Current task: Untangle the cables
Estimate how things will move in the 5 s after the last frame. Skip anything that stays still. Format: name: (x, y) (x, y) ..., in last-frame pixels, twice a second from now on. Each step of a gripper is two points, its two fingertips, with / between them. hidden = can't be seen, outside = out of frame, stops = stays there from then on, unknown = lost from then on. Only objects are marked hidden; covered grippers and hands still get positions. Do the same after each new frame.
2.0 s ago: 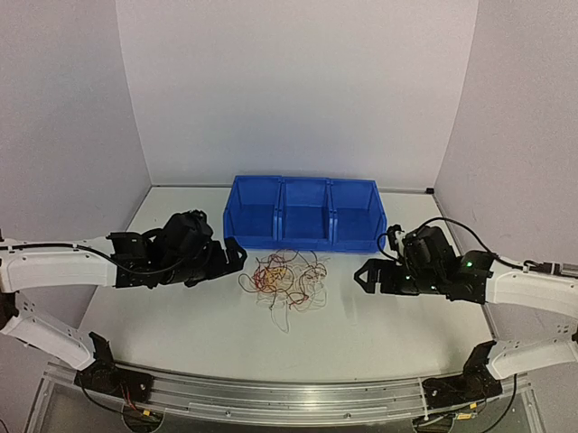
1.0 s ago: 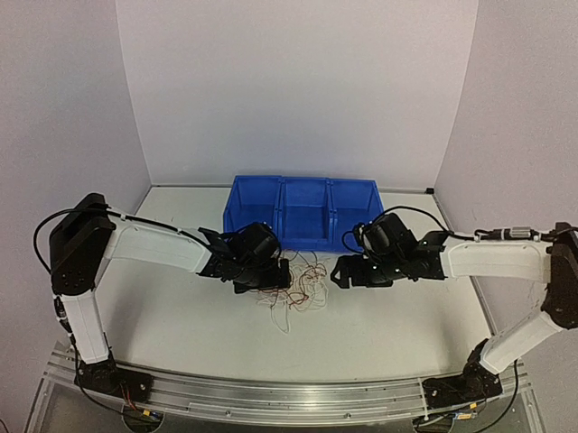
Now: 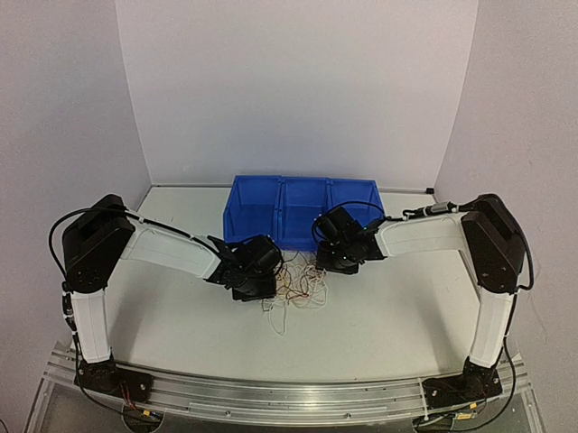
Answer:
pale yellow cable: (292, 276) (292, 276) (293, 275) (294, 275) (294, 275) (306, 268) (336, 251) (362, 235) (389, 198) (473, 163) (415, 168)
white cable: (302, 295) (301, 295) (301, 296) (301, 297) (301, 297) (294, 298) (277, 302) (262, 305) stops
white cable: (294, 295) (293, 295) (292, 296) (292, 296) (292, 296) (285, 297) (268, 301) (253, 304) stops
red cable: (272, 281) (270, 281) (269, 282) (269, 282) (269, 282) (263, 284) (246, 287) (232, 291) stops
tangle of red and yellow cables: (285, 285) (285, 286) (284, 287) (284, 287) (284, 287) (278, 288) (262, 291) (248, 293) stops
robot's left gripper: (259, 292)/(271, 290) (260, 293)/(268, 291) (263, 292)/(264, 292) (263, 293)/(264, 293) (263, 293)/(264, 293) (263, 293)/(264, 293) (238, 300)/(239, 300) (212, 302)/(222, 299) (208, 303)/(219, 300) (204, 307)/(215, 304) (207, 303)/(224, 298)
robot's right gripper: (319, 261)/(336, 264) (319, 260)/(335, 263) (314, 258)/(332, 262) (326, 259)/(344, 265) (326, 265)/(338, 270) (334, 270)/(334, 270) (382, 210)/(382, 210) (422, 178)/(423, 178) (452, 113)/(452, 113) (485, 60)/(485, 60) (449, 66)/(449, 66)

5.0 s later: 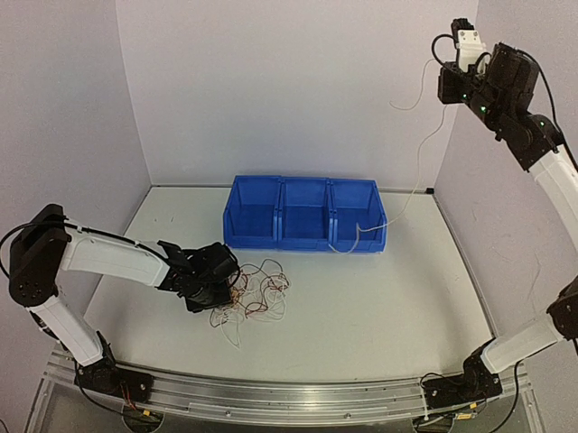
pale yellow cable: (410, 169) (382, 156) (362, 138) (353, 127) (347, 160) (348, 196) (356, 208) (354, 213) stops
robot's left gripper: (208, 301)/(227, 296) (205, 294)/(240, 285) (202, 277)/(237, 265) (187, 275)/(221, 260) (185, 275)/(219, 260) (188, 282)/(223, 269) (191, 285)/(226, 272) (192, 286)/(227, 273) (192, 287)/(227, 273) (194, 288)/(228, 274) (209, 279)/(242, 270)
robot's right gripper: (443, 66)/(444, 66) (390, 63)/(390, 63) (374, 39)/(374, 39) (364, 35)/(364, 35) (347, 107)/(347, 107) (367, 146)/(368, 145) (374, 159)/(374, 159) (364, 184)/(365, 184) (353, 188)/(367, 186) (329, 195)/(355, 189) (289, 302)/(307, 292)

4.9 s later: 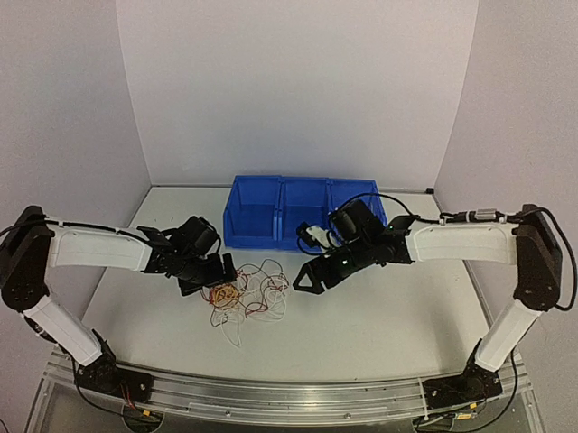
white cable: (260, 307) (260, 307) (261, 307) (347, 293) (428, 258) (382, 219) (336, 189) (306, 175) (303, 190) (298, 202) (301, 214)
white cable: (250, 306) (250, 306) (250, 306) (285, 306) (272, 307) (273, 310) stops
red cable: (228, 290) (228, 290) (228, 290) (216, 299) (206, 304) (217, 306) (224, 307) stops
tangle of red and yellow cables: (245, 295) (245, 294) (245, 294) (231, 302) (217, 308) (225, 310) (231, 311) stops
robot's left gripper: (202, 285)/(235, 275) (219, 277)/(251, 272) (221, 281)/(237, 279) (198, 293)/(201, 292) (182, 301)/(182, 301) (206, 299)/(209, 298) (209, 296)/(241, 290) (204, 288)/(240, 280) (199, 283)/(235, 273) (192, 288)/(228, 277) (192, 288)/(228, 277)
robot's right gripper: (295, 286)/(313, 276) (280, 316)/(295, 308) (283, 302)/(284, 302) (383, 256)/(384, 256) (458, 210)/(458, 210) (422, 159)/(422, 159) (362, 133)/(363, 133) (340, 115)/(340, 115) (320, 143)/(321, 143) (317, 173)/(317, 173) (305, 200)/(316, 195)

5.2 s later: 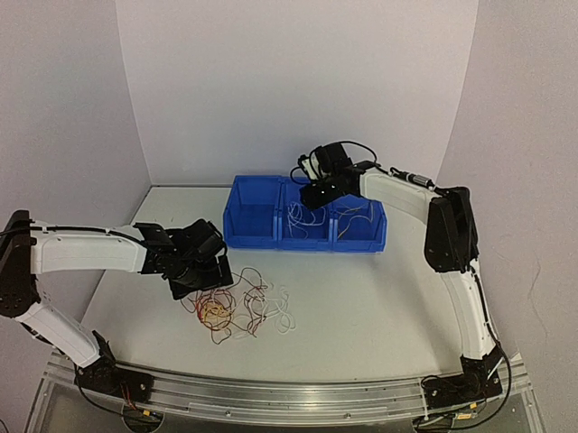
white cable: (275, 312) (275, 312) (275, 312) (275, 312) (275, 312) (291, 273) (375, 223) (472, 191) (423, 190) (364, 193) (322, 184)
tangle of red and yellow cables: (229, 310) (229, 310) (229, 311) (229, 312) (229, 312) (241, 304) stops
robot's left gripper: (192, 288)/(228, 278) (192, 291)/(227, 281) (196, 304)/(229, 295) (200, 307)/(230, 299) (202, 306)/(229, 300) (207, 303)/(226, 298) (207, 303)/(209, 302) (204, 303)/(204, 303) (202, 303)/(213, 299) (201, 297)/(234, 287) (181, 280)/(215, 264)
robot's right gripper: (303, 201)/(319, 193) (301, 227)/(319, 211) (288, 309)/(289, 289) (282, 305)/(281, 289) (277, 298)/(277, 296) (298, 267)/(299, 267) (419, 181)/(419, 181) (494, 144)/(495, 144) (463, 142)/(463, 142) (399, 142)/(399, 142) (339, 132)/(339, 132)

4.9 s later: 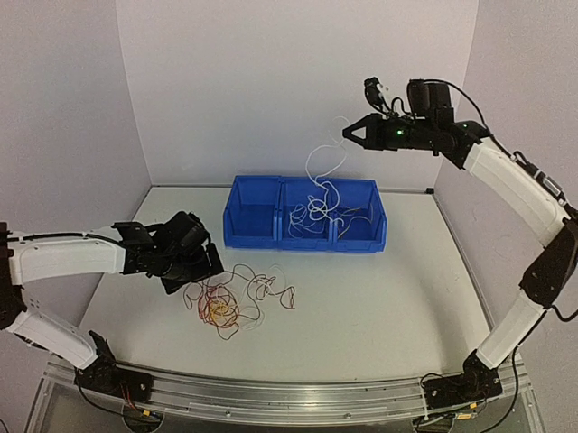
white cable: (325, 185) (301, 177) (302, 203) (302, 214) stops
robot's left gripper: (185, 280)/(219, 265) (168, 290)/(200, 272) (167, 294)/(200, 277) (172, 299)/(205, 284) (178, 292)/(212, 278) (203, 269)/(229, 263) (208, 268)/(227, 267) (214, 278)/(225, 277) (220, 278)/(220, 278) (215, 276)/(215, 276) (213, 279)/(213, 279)
robot's right gripper: (345, 133)/(345, 133) (326, 125)/(327, 125) (319, 160)/(319, 160) (309, 190)/(313, 188) (304, 204)/(324, 192) (276, 265)/(289, 246) (282, 280)/(295, 266) (283, 281)/(296, 267) (278, 287)/(294, 269) (226, 324)/(238, 300) (223, 313)/(232, 297)

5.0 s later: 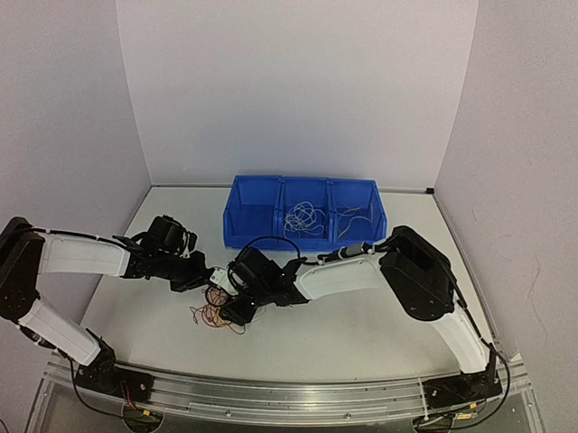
red cable: (219, 299) (242, 270) (230, 232) (174, 219) (207, 173) (223, 150) (239, 127) (238, 123) (238, 119) (254, 131) (261, 153)
tangle of red and yellow cables: (233, 308) (282, 303) (360, 291) (389, 302) stops
robot's left gripper: (214, 279)/(214, 279) (202, 244)/(202, 244) (165, 211)/(165, 211) (144, 185)/(144, 185) (188, 116)/(188, 116) (229, 84)/(229, 84) (232, 57)/(232, 57) (222, 39)/(222, 39) (210, 43)/(210, 43) (233, 71)/(233, 71) (240, 103)/(240, 103)
robot's right gripper: (222, 314)/(232, 296) (286, 299)/(286, 298) (363, 280)/(363, 280) (386, 297)/(387, 296) (382, 303)/(385, 302) (381, 304)/(386, 302) (376, 307)/(390, 301) (361, 282)/(390, 271) (366, 272)/(396, 259) (368, 270)/(399, 257) (376, 267)/(407, 255)

